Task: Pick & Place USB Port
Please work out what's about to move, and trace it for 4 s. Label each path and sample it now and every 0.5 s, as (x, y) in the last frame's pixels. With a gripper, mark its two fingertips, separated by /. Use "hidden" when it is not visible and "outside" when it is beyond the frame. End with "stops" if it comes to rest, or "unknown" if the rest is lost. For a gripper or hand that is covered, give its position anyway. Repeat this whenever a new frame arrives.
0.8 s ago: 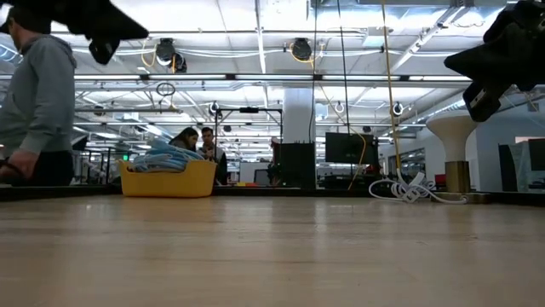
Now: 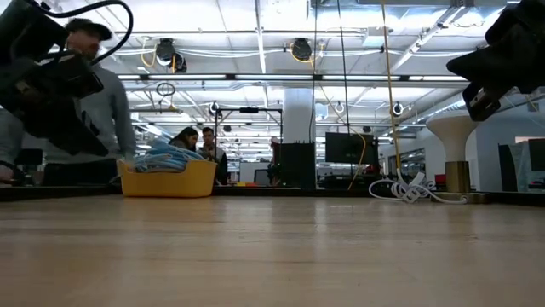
robot's right gripper: (452, 90)/(452, 90) (452, 100)/(452, 100) (447, 58)/(447, 58) stops

